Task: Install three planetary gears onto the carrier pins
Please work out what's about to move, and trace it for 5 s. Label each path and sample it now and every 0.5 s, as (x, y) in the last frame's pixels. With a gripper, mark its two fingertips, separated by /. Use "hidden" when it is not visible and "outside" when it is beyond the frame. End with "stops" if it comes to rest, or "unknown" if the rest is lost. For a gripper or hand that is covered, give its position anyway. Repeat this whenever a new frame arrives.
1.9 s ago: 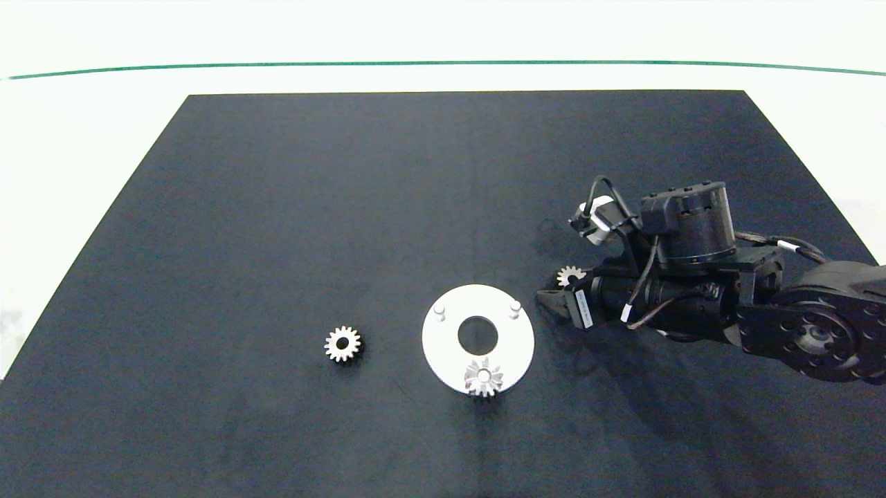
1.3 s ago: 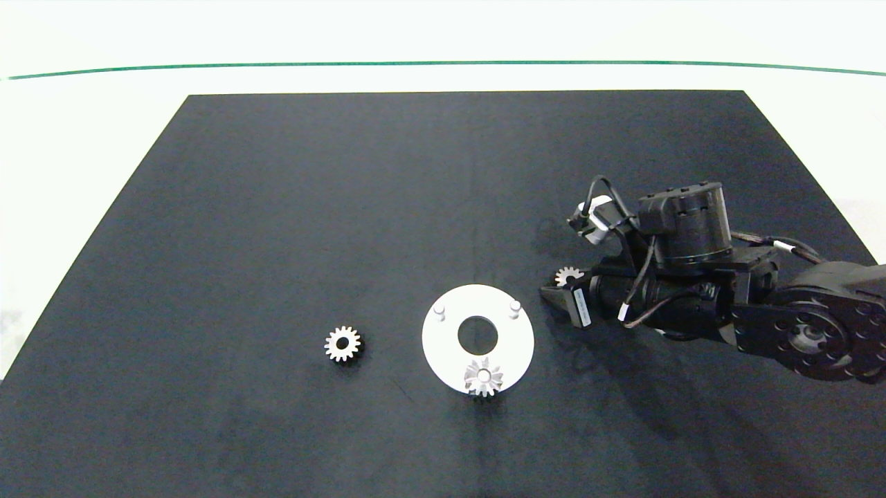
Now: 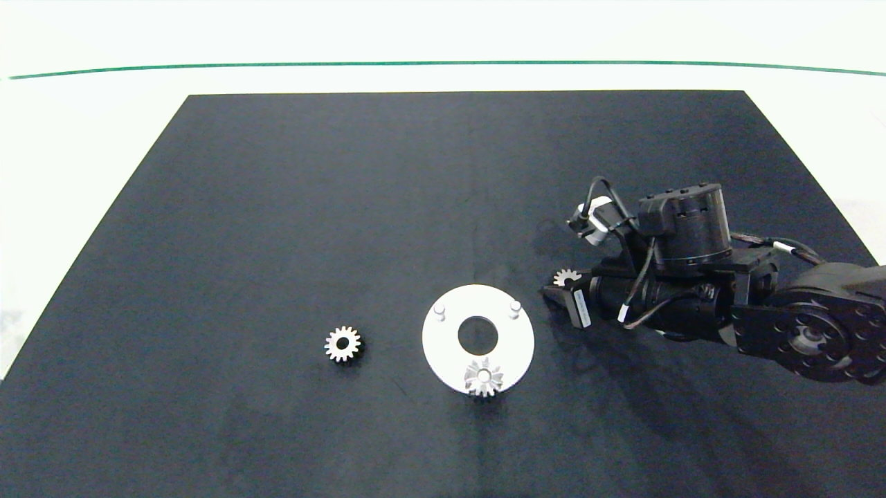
small silver gear: (566, 282) (564, 278) (552, 281) (532, 291) (521, 296) (514, 298) (510, 303) stops
robot's left gripper: outside outside outside outside outside outside outside outside outside/(96, 494) (180, 373)/(257, 433) (264, 382)/(326, 450)
robot's right gripper: (559, 285)/(566, 281) (560, 279)/(567, 274) (547, 280)/(555, 275) (523, 283)/(532, 277) (513, 296)/(521, 291) (507, 297)/(515, 291) (478, 317)/(535, 277) (488, 308)/(546, 269) (648, 278)/(725, 236) outside outside

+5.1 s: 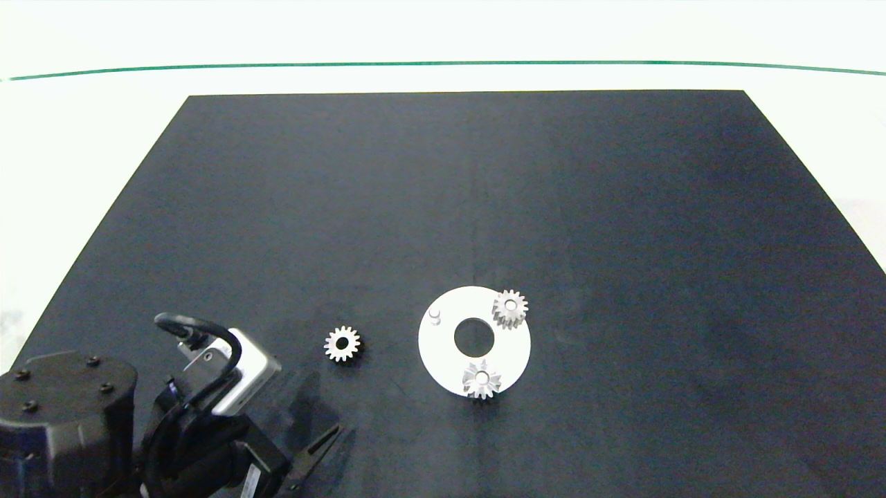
small silver gear: (343, 344) (343, 344) (343, 344) (343, 344) (343, 344) (343, 344) (340, 342) (340, 342) (340, 342) (347, 339) (378, 327)
robot's left gripper: (272, 372)/(334, 438) (309, 339)/(369, 397) (320, 323)/(378, 375) (324, 328)/(371, 370) (326, 334)/(363, 368) (331, 336)/(360, 362) (335, 338)/(356, 356) (339, 344)/(350, 354) (342, 347)/(346, 351) (346, 345)/(348, 346) (371, 332)/(373, 334)

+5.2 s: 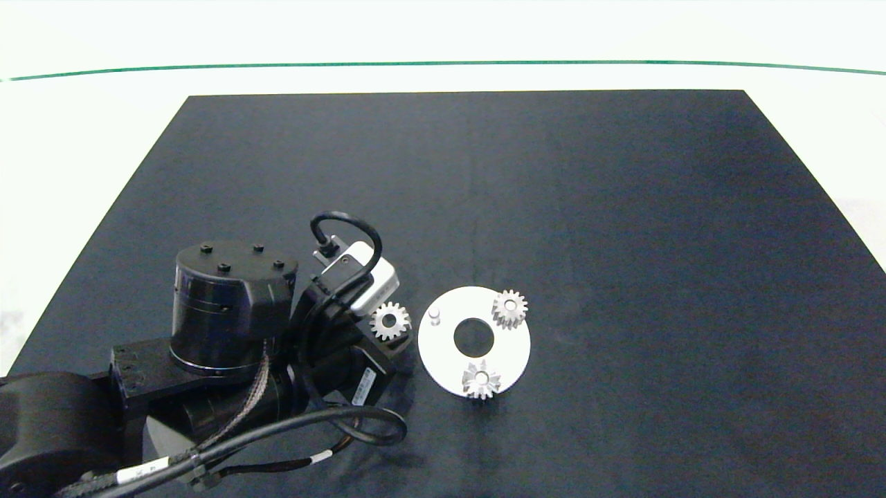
small silver gear: (390, 322) (404, 319) (418, 316) (429, 313) stops
robot's left gripper: (391, 328)/(393, 330) (424, 318)/(426, 320) (429, 325)/(431, 327) (433, 315)/(435, 317) (435, 316)/(437, 318) (437, 314)/(439, 316) stops

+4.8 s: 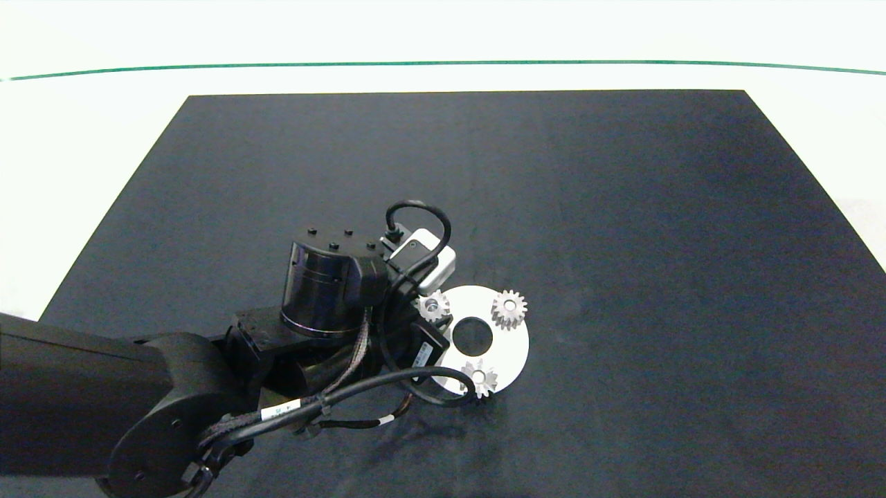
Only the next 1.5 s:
robot's left gripper: (435, 309)/(437, 311) (437, 310)/(439, 311) (411, 287)/(469, 341) (366, 254)/(429, 300)

